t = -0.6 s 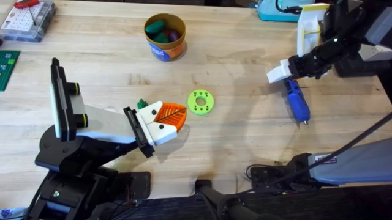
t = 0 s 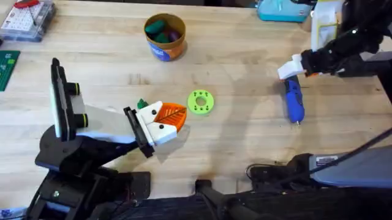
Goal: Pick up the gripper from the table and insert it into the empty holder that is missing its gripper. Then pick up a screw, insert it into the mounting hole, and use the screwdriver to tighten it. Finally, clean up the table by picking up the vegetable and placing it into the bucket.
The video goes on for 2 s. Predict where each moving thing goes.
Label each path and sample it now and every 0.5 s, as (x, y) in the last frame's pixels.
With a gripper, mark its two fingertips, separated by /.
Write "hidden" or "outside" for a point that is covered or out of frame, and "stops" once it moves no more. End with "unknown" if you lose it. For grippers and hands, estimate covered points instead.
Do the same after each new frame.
right gripper: (282, 79)/(307, 76) (285, 86)/(312, 85) (272, 89)/(303, 85) (274, 88)/(299, 86) (279, 87)/(296, 87)

